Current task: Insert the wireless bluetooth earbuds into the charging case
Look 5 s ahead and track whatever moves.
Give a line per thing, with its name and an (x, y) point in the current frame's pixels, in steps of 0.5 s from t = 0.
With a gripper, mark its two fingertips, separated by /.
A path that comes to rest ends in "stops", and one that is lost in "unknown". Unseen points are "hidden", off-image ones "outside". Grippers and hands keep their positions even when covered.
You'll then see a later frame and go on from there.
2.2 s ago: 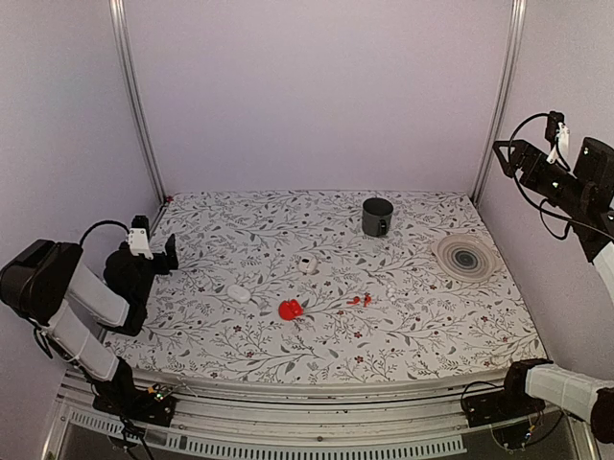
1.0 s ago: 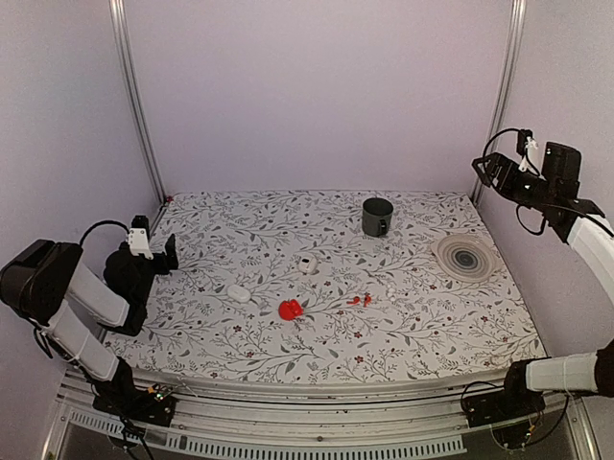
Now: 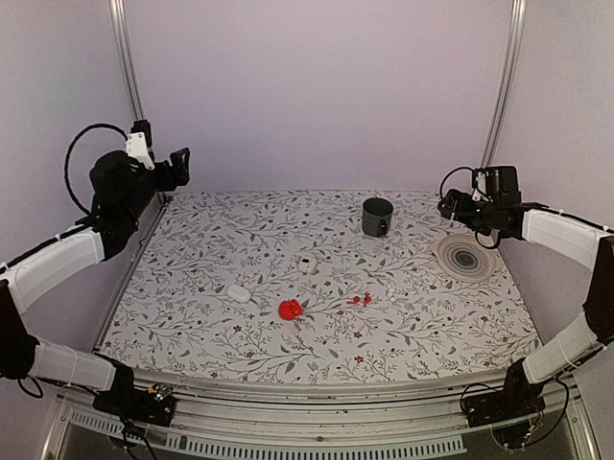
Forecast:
red charging case: (290, 310) (290, 310) (290, 310) (290, 310) (290, 310) (289, 310) (288, 309) (286, 306) (282, 302) stops
robot's left gripper: (154, 157)/(188, 153) (184, 219)/(213, 211) (231, 267)/(261, 263) (259, 280)/(285, 282) (253, 288)/(277, 290) (250, 278)/(274, 279) (250, 280)/(274, 282) (248, 286)/(272, 288) (256, 293)/(276, 298) (261, 292)/(279, 293) (263, 303)/(277, 300)
robot's right gripper: (438, 205)/(466, 217) (398, 228)/(429, 235) (391, 249)/(424, 251) (352, 286)/(384, 284) (310, 292)/(328, 291) (296, 311)/(307, 309) (296, 311)/(304, 310) (298, 311)/(301, 310) (309, 304)/(310, 303) (303, 301)/(315, 301) (292, 306)/(302, 308)

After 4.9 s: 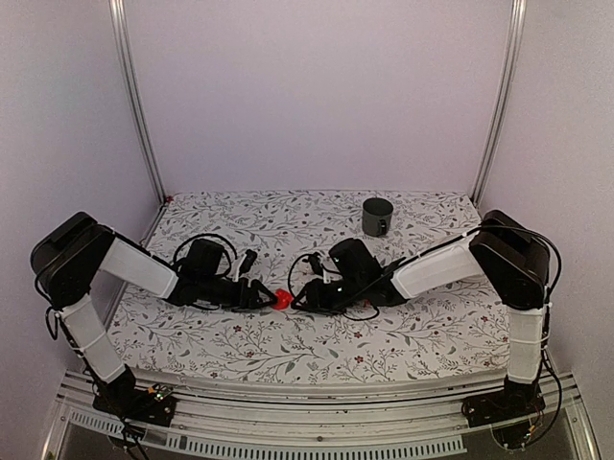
red charging case: (281, 300) (280, 300) (291, 305) (292, 306) (292, 306) (292, 305) (294, 298) (300, 259) (301, 239) (300, 240) (297, 247)
robot's left gripper: (262, 303)/(276, 301) (271, 304)/(282, 301) (282, 304)/(290, 301) (282, 308)/(288, 306) (284, 310)/(290, 308) (287, 310)/(292, 307) (290, 307)/(293, 305) (297, 261)/(299, 263) (299, 245)/(302, 249) (296, 246)/(299, 252) (292, 254)/(296, 259)
robot's right gripper: (293, 305)/(303, 307) (288, 305)/(299, 308) (290, 305)/(301, 308) (297, 300)/(308, 304) (295, 307)/(305, 310) (296, 307)/(303, 310) (297, 305)/(304, 307) (310, 267)/(323, 270) (346, 268)/(367, 269) (368, 295)/(382, 295) (365, 295)/(374, 295)

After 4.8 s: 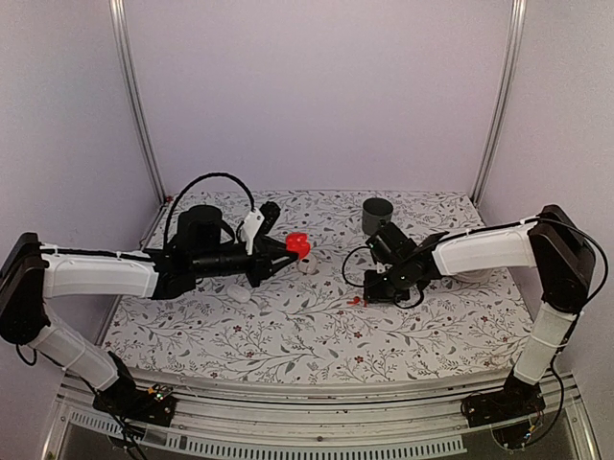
red charging case: (297, 245) (296, 250) (296, 250) (296, 251) (298, 252) (298, 252) (300, 255) (303, 258) (316, 253) (334, 243) (342, 237)
robot's left gripper: (293, 252)/(297, 257) (291, 257)/(295, 263) (291, 256)/(295, 262) (292, 257)/(296, 263) (294, 258)/(297, 263) (294, 258)/(298, 263) (294, 260)/(298, 265) (299, 263)/(303, 268) (307, 266)/(311, 270) (330, 251)/(334, 256) (341, 241)/(345, 246)
robot's right gripper: (366, 296)/(376, 297) (366, 300)/(373, 301) (366, 299)/(371, 299) (365, 297)/(371, 297) (364, 296)/(369, 296) (365, 296)/(370, 296) (365, 295)/(367, 295) (366, 290)/(367, 290) (366, 261)/(367, 262) (349, 236)/(350, 236) (343, 222)/(345, 222)

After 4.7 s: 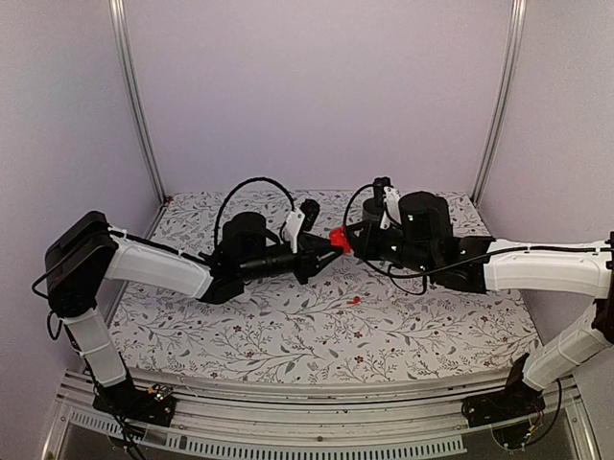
red charging case: (341, 240) (343, 236) (346, 233) (347, 234) (348, 236) (349, 238) (348, 237) (348, 234) (344, 231) (328, 228) (315, 227)
red earbud: hidden hidden hidden hidden hidden (344, 228) (344, 228) (339, 227) (330, 229) (334, 248) (336, 259)
robot's left gripper: (337, 246)/(341, 251) (341, 243)/(345, 247) (343, 239)/(348, 244) (345, 242)/(349, 246) (345, 244)/(349, 248) (345, 246)/(349, 251) (346, 248)/(350, 252) (345, 246)/(349, 250) (342, 237)/(347, 241) (328, 229)/(332, 233) (306, 234)/(310, 240)
robot's right gripper: (346, 230)/(347, 230) (343, 223)/(344, 223) (345, 229)/(347, 229) (345, 227)/(347, 227) (346, 229)/(348, 229) (346, 230)/(348, 230) (345, 230)/(347, 230) (343, 231)/(345, 231) (343, 231)/(345, 231) (359, 228)/(369, 229) (362, 284)/(375, 285)

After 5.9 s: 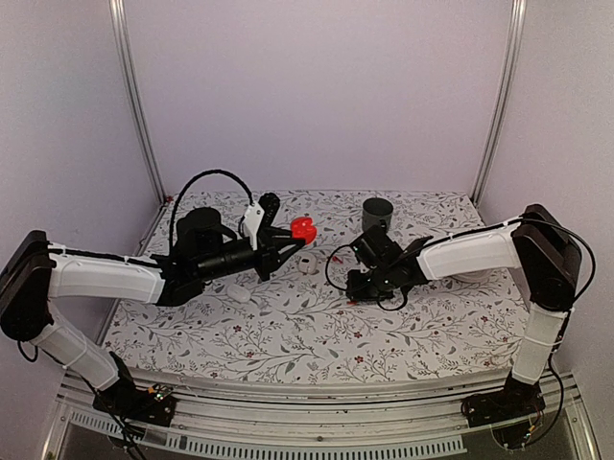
red charging case: (303, 230) (303, 230) (303, 230) (304, 233) (308, 240) (325, 255) (339, 268) (336, 277) (331, 280) (332, 281) (335, 283)
red earbud: (354, 301) (354, 301) (354, 301) (354, 301) hidden hidden hidden (350, 259) (343, 268) (343, 275) (343, 279)
robot's left gripper: (298, 236)/(303, 242) (298, 236)/(303, 242) (298, 236)/(303, 242) (299, 236)/(303, 241) (301, 244)/(305, 250) (321, 255)/(323, 261) (332, 270)/(332, 275) (326, 280)/(324, 282) (323, 282)/(321, 283) (323, 281)/(321, 282) (327, 286)/(325, 288)
robot's right gripper: (348, 293)/(360, 293) (354, 298)/(365, 298) (353, 297)/(362, 297) (355, 297)/(359, 297) (363, 269)/(368, 268) (367, 249)/(372, 247) (358, 249)/(363, 246) (353, 250)/(357, 246) (342, 264)/(346, 259) (340, 271)/(343, 266) (343, 269)/(346, 264)

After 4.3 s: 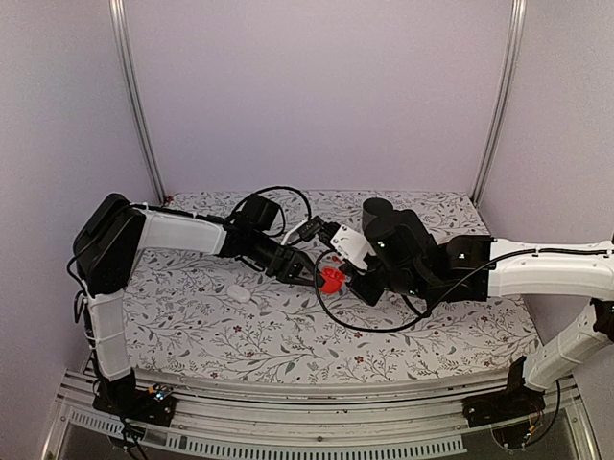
red charging case: (331, 280) (333, 282) (335, 283) (335, 282) (334, 280) (333, 278) (333, 277) (333, 272) (335, 258) (331, 262) (331, 266)
red earbud: (343, 274) (343, 277) (343, 279) hidden hidden hidden hidden hidden hidden (381, 379) (401, 395)
robot's left gripper: (323, 282)/(321, 283) (324, 283)/(322, 285) (328, 285)/(326, 287) (328, 284)/(327, 286) (328, 283)/(326, 285) (327, 280)/(326, 283) (327, 277)/(326, 280) (328, 275)/(328, 278) (332, 261)/(332, 265) (326, 266)/(327, 269) (329, 271)/(330, 277)
robot's right gripper: (342, 268)/(345, 263) (341, 271)/(344, 266) (342, 270)/(345, 266) (342, 272)/(346, 267) (344, 273)/(347, 268) (342, 273)/(345, 268) (339, 272)/(343, 266) (338, 271)/(342, 264) (328, 285)/(335, 272) (344, 281)/(356, 266) (363, 272)/(381, 262)

